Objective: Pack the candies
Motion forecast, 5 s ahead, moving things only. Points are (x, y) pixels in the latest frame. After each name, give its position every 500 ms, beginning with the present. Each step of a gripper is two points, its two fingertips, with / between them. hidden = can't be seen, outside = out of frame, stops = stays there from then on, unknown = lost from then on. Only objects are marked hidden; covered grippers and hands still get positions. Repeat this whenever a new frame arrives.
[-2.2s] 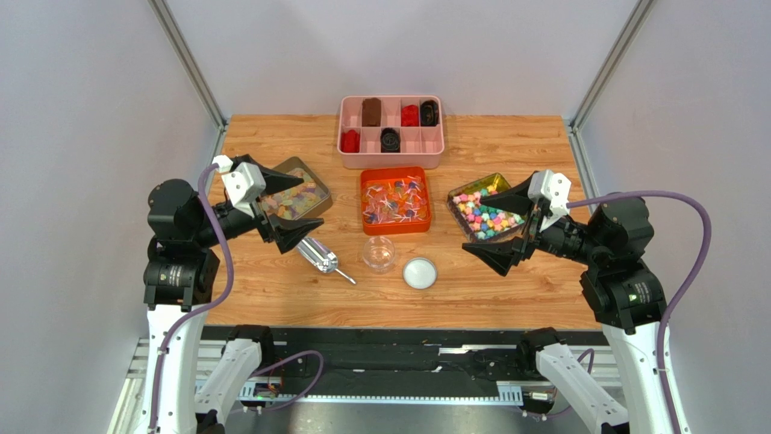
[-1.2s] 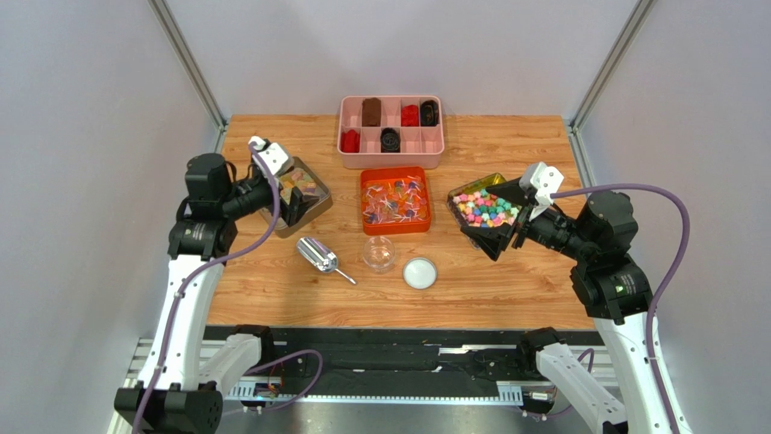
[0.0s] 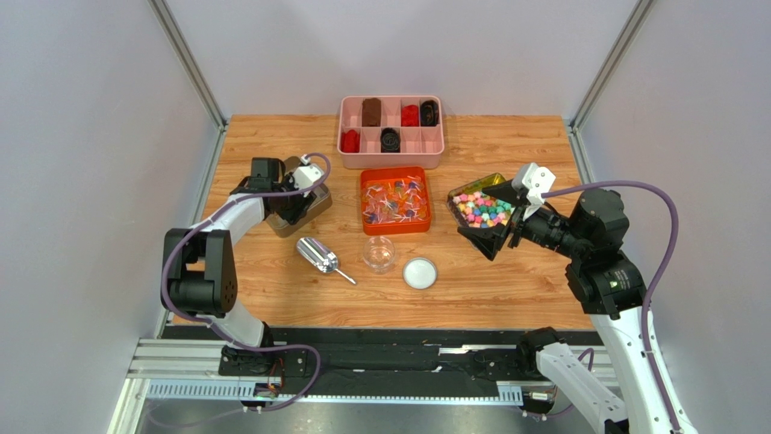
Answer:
brown tin of gummy candies: (293, 197) (291, 188) (285, 162) (282, 141) stops
robot's left gripper: (295, 204)/(305, 215) (299, 209)/(299, 209) (291, 189)/(291, 189) (287, 174)/(287, 174) (286, 167)/(287, 169) (283, 157)/(286, 167) (279, 145)/(285, 164) (271, 140)/(279, 161) (264, 145)/(271, 166) (258, 142)/(265, 162) (262, 148)/(274, 168)

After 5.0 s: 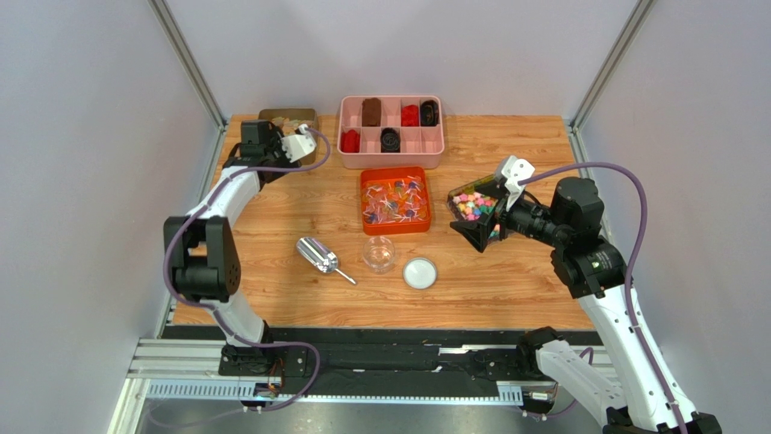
orange tray of lollipops: (395, 200) (395, 200) (395, 200) (394, 200) (391, 200) (378, 200) (355, 199) (333, 200) (309, 199) (286, 200) (281, 201)
robot's left gripper: (264, 148)/(276, 168) (338, 175)/(350, 191) (355, 196)/(368, 206) (357, 198)/(371, 207) (355, 195)/(363, 200) (348, 193)/(352, 196) (318, 195)/(324, 198) (295, 192)/(300, 194) (269, 193)/(274, 195) (244, 199)/(250, 200) (233, 183)/(246, 186)

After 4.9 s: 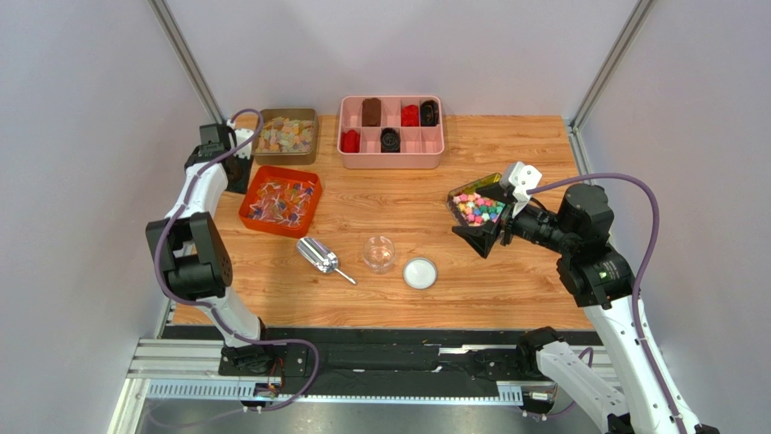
metal scoop: (323, 258) (323, 258) (323, 258) (323, 258) (323, 258) (323, 258) (323, 257) (318, 245) (324, 220) (341, 212) (346, 207)
robot's left gripper: (232, 188)/(243, 190) (267, 201)/(292, 213) (289, 231)/(307, 240) (295, 239)/(309, 243) (298, 240)/(308, 242) (303, 243)/(309, 245) (308, 244)/(308, 244) (302, 229)/(302, 229) (304, 202)/(304, 202) (325, 194)/(325, 194) (331, 193)/(331, 193)
robot's right gripper: (452, 227)/(474, 191) (452, 227)/(474, 191) (453, 228)/(475, 191) (453, 228)/(475, 191) (453, 228)/(475, 191) (453, 228)/(475, 191) (453, 228)/(475, 191) (453, 222)/(476, 187) (421, 226)/(441, 187) (392, 224)/(408, 187) (368, 232)/(380, 201)

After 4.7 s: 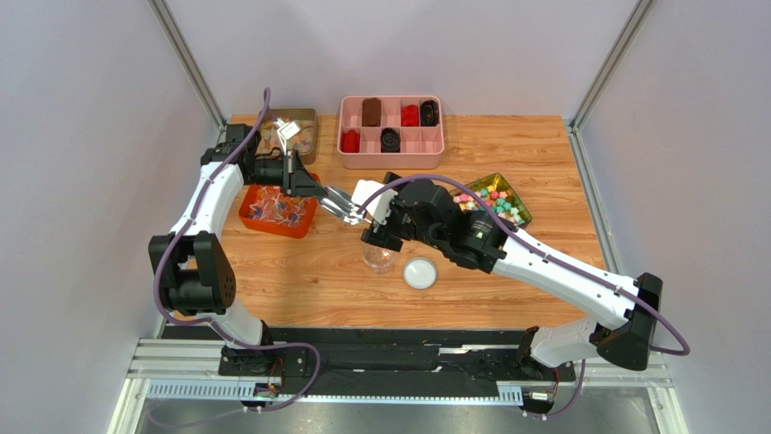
metal scoop: (346, 209) (347, 206) (348, 206) (348, 206) (348, 208) (349, 210) (351, 213) (361, 212) (371, 218) stops
robot's left gripper: (329, 194)/(329, 194) (331, 192)/(331, 192) (331, 194)/(331, 194) (330, 193)/(330, 193) (330, 195)/(332, 195) (330, 199)/(333, 200) (314, 166)/(325, 177) (253, 168)/(279, 174) (240, 174)/(266, 178) (236, 164)/(259, 169) (242, 165)/(261, 171)
robot's right gripper: (378, 227)/(392, 192) (365, 236)/(374, 210) (363, 225)/(371, 208) (368, 218)/(369, 217) (367, 220)/(367, 218) (369, 222)/(370, 221) (370, 224)/(371, 223) (384, 224)/(385, 223) (395, 230)/(396, 229) stops

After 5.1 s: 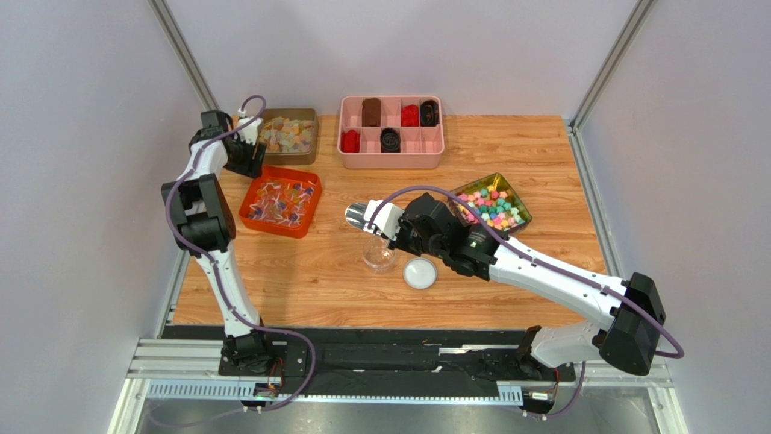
orange tray of lollipops: (281, 201) (281, 201) (275, 202) (276, 212) (282, 212) (300, 202) (301, 204) (301, 206) (303, 208) (306, 212) (308, 218)
metal scoop: (373, 221) (373, 221) (373, 221) (371, 218) (364, 205) (359, 173) (361, 178) (361, 178) (361, 180) (357, 182) (336, 195)
robot's left gripper: (243, 169)/(261, 175) (249, 175)/(264, 181) (258, 179)/(260, 180) (262, 186)/(262, 186) (266, 183)/(266, 183) (292, 175)/(292, 175) (293, 181)/(293, 181) (290, 182)/(290, 182) (293, 185)/(293, 185) (295, 187)/(295, 187) (288, 193)/(288, 193)
robot's right gripper: (396, 232)/(397, 231) (396, 232)/(397, 231) (396, 232)/(397, 231) (396, 231)/(397, 229) (389, 216)/(390, 215) (388, 183)/(388, 182) (389, 189)/(389, 188) (389, 190)/(389, 189) (389, 192)/(389, 191) (387, 193)/(388, 192) (373, 193)/(373, 192)

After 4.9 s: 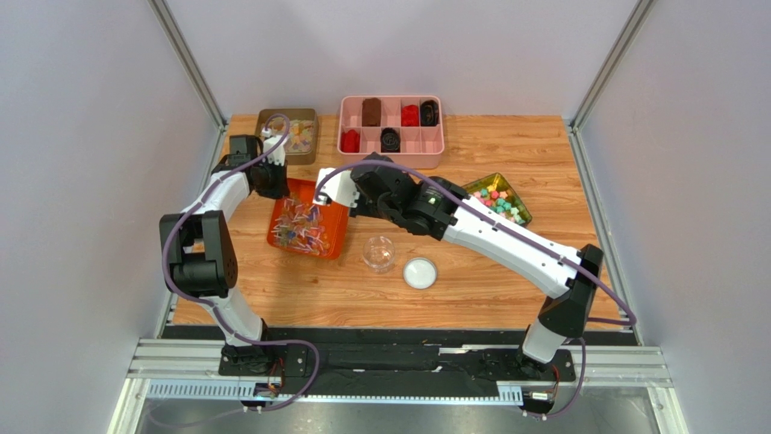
metal scoop: (340, 190) (306, 226) (310, 219) (311, 214) (311, 218) (308, 225) (300, 232) (293, 237) (298, 236) (298, 237) (301, 231)
robot's right gripper: (375, 193)/(375, 191) (360, 197)/(360, 196) (345, 197)/(344, 196) (342, 196)/(341, 195) (341, 198)/(340, 197) (341, 215)/(340, 214) (330, 225)/(330, 224) (321, 232)/(321, 231) stops

